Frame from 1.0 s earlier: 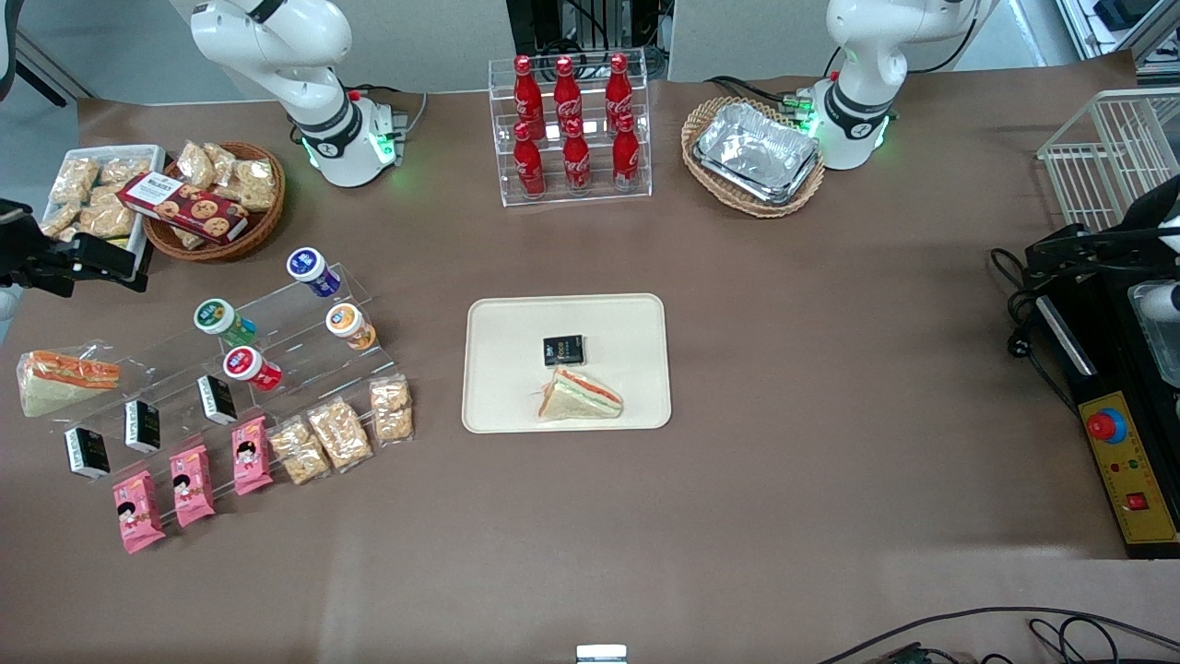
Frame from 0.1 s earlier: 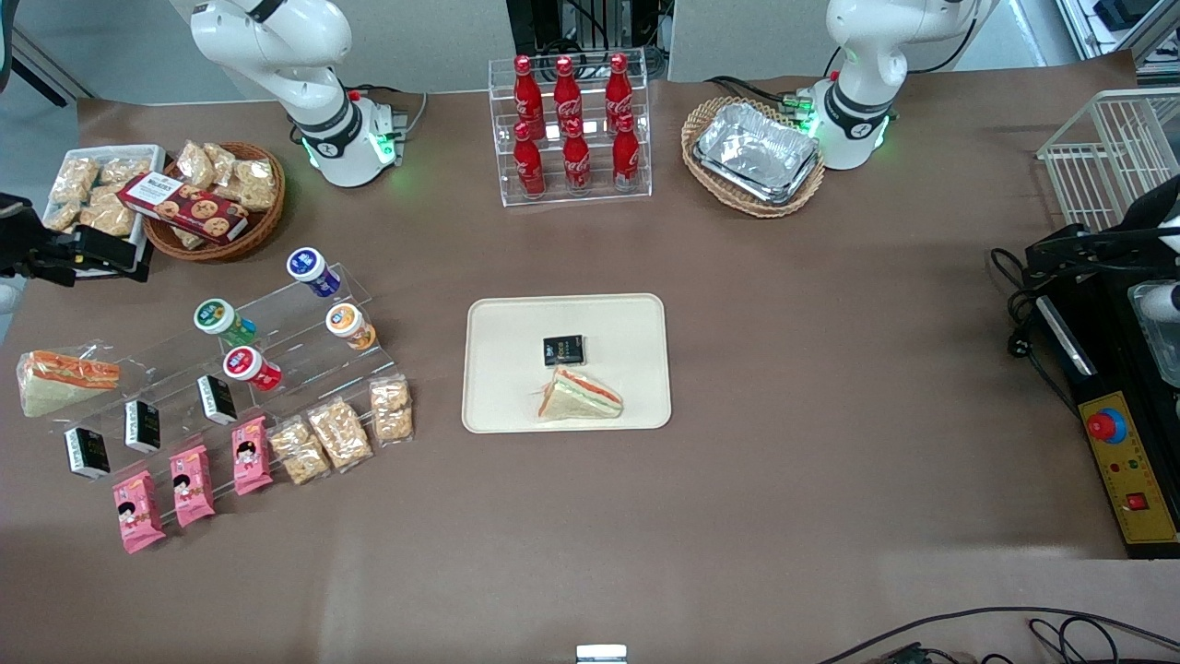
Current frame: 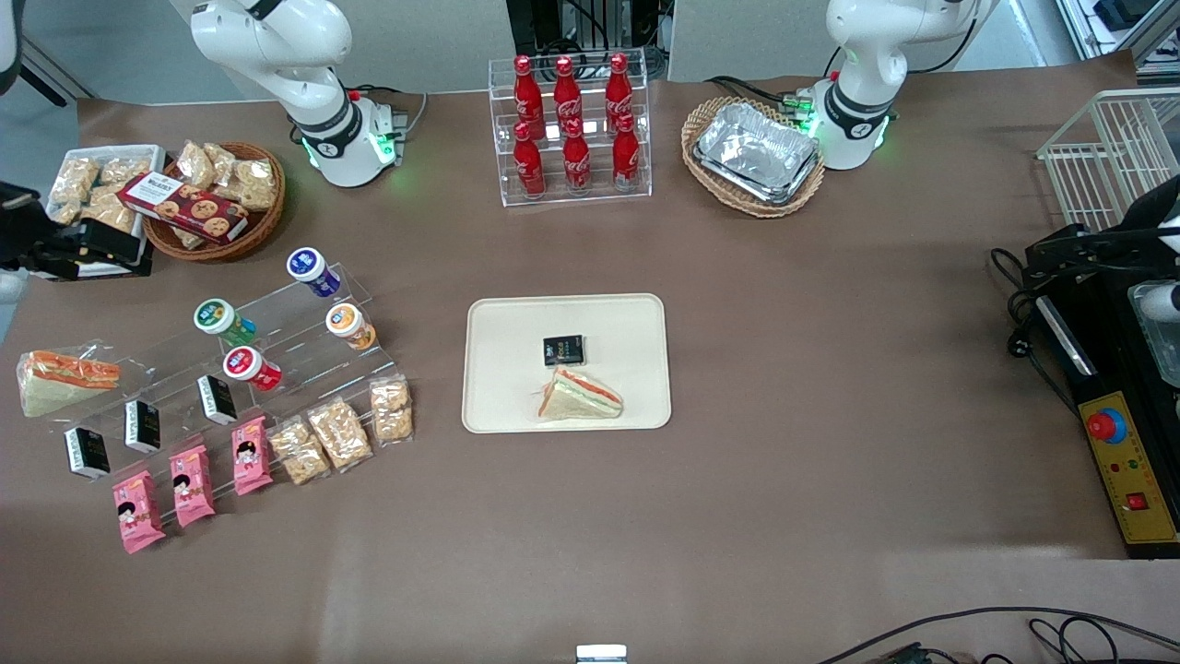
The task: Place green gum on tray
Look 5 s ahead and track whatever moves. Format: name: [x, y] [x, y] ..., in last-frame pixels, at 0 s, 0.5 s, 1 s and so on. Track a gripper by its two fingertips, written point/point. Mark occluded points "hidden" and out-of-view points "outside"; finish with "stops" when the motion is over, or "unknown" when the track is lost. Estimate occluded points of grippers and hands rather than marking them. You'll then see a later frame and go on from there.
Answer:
green gum bottle: [225, 321] [225, 321] [225, 321] [225, 321] [225, 321] [217, 322] [193, 292] [296, 280] [417, 303] [490, 321] hidden
gripper: [83, 273]/[148, 268] [123, 276]/[183, 269] [155, 301]/[209, 295] [176, 314]/[228, 308] [193, 324]/[238, 319] [198, 326]/[230, 322] [139, 290]/[176, 283] [275, 268]/[312, 263] [403, 297]/[437, 295] [477, 317]/[508, 318] [490, 324]/[520, 324]

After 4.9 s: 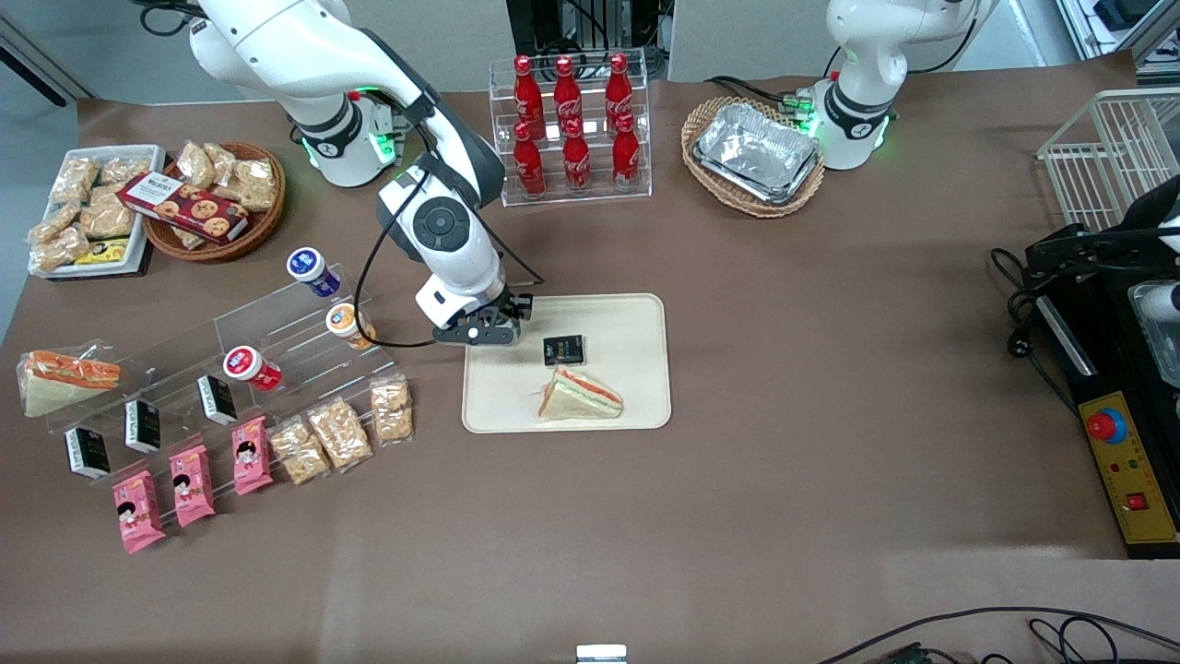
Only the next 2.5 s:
gripper: [489, 322]/[518, 323] [493, 331]/[522, 332] [479, 338]/[526, 340] [387, 348]/[439, 354] [252, 328]/[310, 330] [142, 314]/[205, 313]

